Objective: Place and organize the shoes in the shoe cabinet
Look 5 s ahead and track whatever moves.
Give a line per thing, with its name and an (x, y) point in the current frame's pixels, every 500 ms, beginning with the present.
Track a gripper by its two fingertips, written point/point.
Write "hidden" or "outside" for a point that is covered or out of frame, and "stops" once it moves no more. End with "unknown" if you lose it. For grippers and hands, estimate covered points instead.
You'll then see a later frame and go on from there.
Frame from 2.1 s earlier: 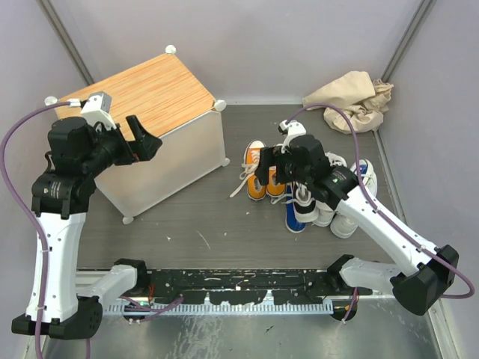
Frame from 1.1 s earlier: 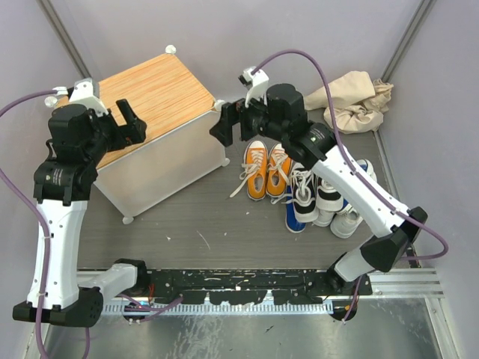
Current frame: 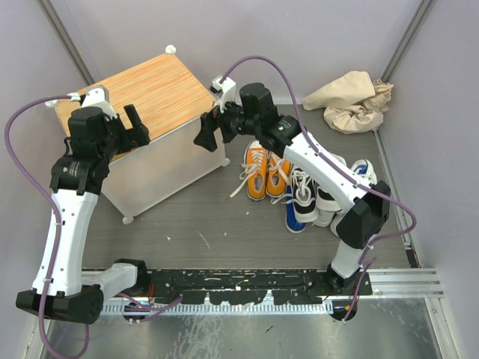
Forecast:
white cabinet door: (164, 165) (164, 165) (164, 165) (169, 175) (172, 185) (174, 204) (164, 226) (153, 243) (148, 252) stops
robot's left gripper: (115, 138)/(145, 129) (117, 140)/(147, 131) (120, 139)/(149, 130) (119, 140)/(148, 131) (118, 141)/(148, 133) (119, 141)/(149, 135) (119, 149)/(149, 144) (117, 170)/(147, 165) (124, 182)/(153, 178) (126, 185)/(154, 182) (129, 182)/(157, 181)
robot's right gripper: (194, 142)/(212, 126) (193, 130)/(210, 111) (182, 126)/(200, 110) (192, 145)/(208, 128) (219, 158)/(235, 138) (237, 158)/(261, 147) (208, 221)/(222, 198) (195, 281)/(202, 254) (211, 223)/(231, 204) (249, 179)/(274, 171) (285, 159)/(314, 154)

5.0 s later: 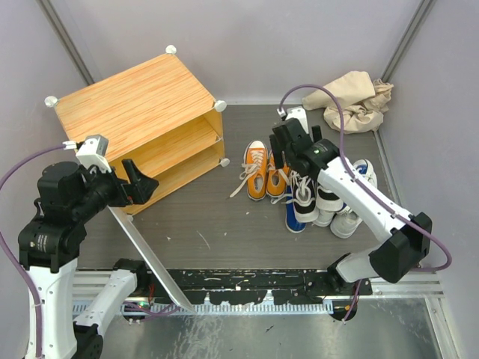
black sneaker: (330, 182) (330, 182) (329, 184) (320, 168) (253, 167) (204, 153) (200, 145) (196, 137) (193, 140) (190, 138) (189, 138)
robot's left gripper: (129, 182)/(157, 181) (136, 182)/(162, 181) (139, 184)/(164, 184) (138, 184)/(163, 184) (138, 184)/(163, 182) (139, 185)/(164, 183) stops
robot's right gripper: (285, 159)/(313, 154) (308, 175)/(329, 174) (314, 194)/(331, 195) (313, 177)/(314, 177) (242, 188)/(243, 187) (204, 164)/(204, 163) (197, 147)/(198, 147) (193, 141)/(195, 140) (183, 145)/(197, 134) (193, 149)/(215, 132) (201, 159)/(219, 145)

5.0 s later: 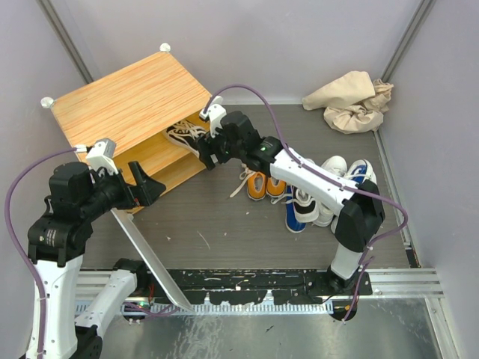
black sneaker: (189, 138) (189, 138) (187, 130) (189, 125) (192, 122) stops
black sneaker: (304, 191) (304, 191) (304, 191) (304, 191) (304, 191) (304, 191) (304, 191) (303, 190) (302, 190) (287, 167) (252, 176)
robot's left gripper: (139, 188)/(164, 185) (139, 191)/(164, 187) (139, 191)/(164, 188) (139, 193)/(165, 190) (140, 195)/(166, 192) (141, 195)/(166, 192) stops
robot's right gripper: (200, 159)/(218, 144) (207, 149)/(209, 148) (200, 133)/(202, 132) (196, 130)/(197, 129) (197, 127)/(202, 125) (208, 140)/(229, 130) (277, 187)/(306, 185) (296, 204)/(321, 207) (309, 203)/(310, 203) (309, 177)/(311, 177) (276, 177)/(278, 176)

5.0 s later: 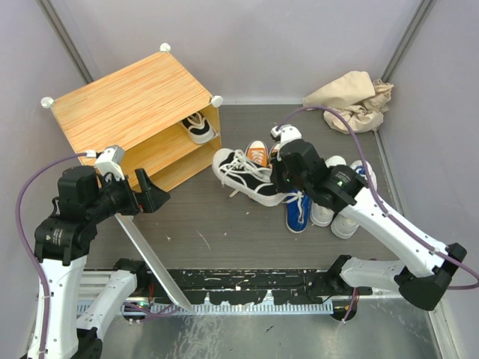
black sneaker: (249, 177) (206, 162) (179, 150) (166, 143) (165, 138) (166, 136) stops
orange sneaker: (255, 171) (255, 171) (255, 171) (255, 171) (255, 171) (255, 171) (255, 171) (255, 171) (255, 171) (255, 171) (252, 181)
robot's left gripper: (144, 196)/(168, 194) (145, 196)/(169, 195) (146, 197)/(170, 195) (147, 197)/(171, 196) (147, 197)/(171, 196) (148, 198)/(171, 197) (148, 199)/(171, 198) (149, 199)/(172, 200) (150, 199)/(173, 201) (151, 199)/(174, 200) (157, 194)/(178, 191)
robot's right gripper: (272, 178)/(274, 177) (231, 161)/(232, 161) (202, 148)/(203, 147) (183, 141)/(184, 141) (182, 135)/(184, 135) (174, 135)/(188, 133) (172, 133)/(189, 129) (230, 155)/(254, 152) (256, 182)/(276, 180) (261, 183)/(275, 183) (265, 190)/(266, 190)

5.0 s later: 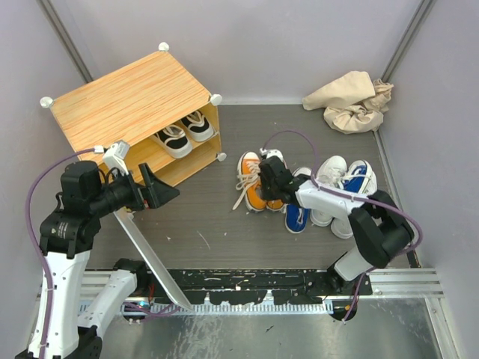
orange sneaker: (251, 182) (217, 205) (179, 199) (150, 192) (135, 177) (127, 172) stops
orange sneaker: (274, 180) (237, 194) (194, 183) (166, 176) (153, 165) (146, 161) (143, 159) stops
robot's left gripper: (158, 193)/(178, 190) (163, 175)/(179, 177) (150, 181)/(170, 184) (138, 184)/(162, 189) (131, 189)/(157, 193) (131, 192)/(157, 196) (127, 194)/(154, 198) (119, 200)/(148, 198) (118, 198)/(146, 191) (115, 199)/(144, 193) (113, 201)/(142, 195)
robot's right gripper: (263, 194)/(265, 194) (236, 210)/(237, 209) (197, 201)/(198, 200) (172, 193)/(173, 192) (155, 181)/(156, 180) (143, 171)/(144, 169) (130, 172)/(142, 158) (135, 160)/(149, 141) (149, 181)/(158, 168) (148, 175)/(155, 166) (152, 161)/(153, 160)

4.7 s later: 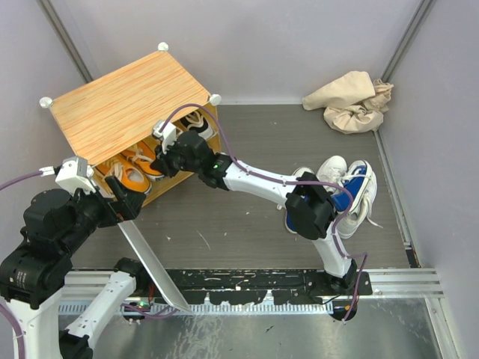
orange sneaker: (124, 172) (124, 173) (124, 174) (124, 174) (124, 174) (123, 174) (122, 170) (120, 163) stops
robot's left gripper: (114, 200)/(143, 193) (113, 202)/(142, 195) (112, 203)/(141, 197) (112, 203)/(141, 197) (109, 204)/(138, 197) (109, 205)/(138, 197) (109, 205)/(138, 198) (109, 208)/(138, 201) (110, 208)/(139, 201) (113, 206)/(141, 201) (124, 207)/(150, 206)
robot's right gripper: (152, 166)/(153, 165) (151, 157)/(153, 155) (148, 154)/(150, 151) (155, 170)/(167, 155) (143, 192)/(150, 174) (139, 191)/(144, 179) (138, 180)/(139, 178) (130, 171)/(131, 170) (139, 184)/(152, 169) (199, 161)/(225, 149) (302, 178)/(324, 178)

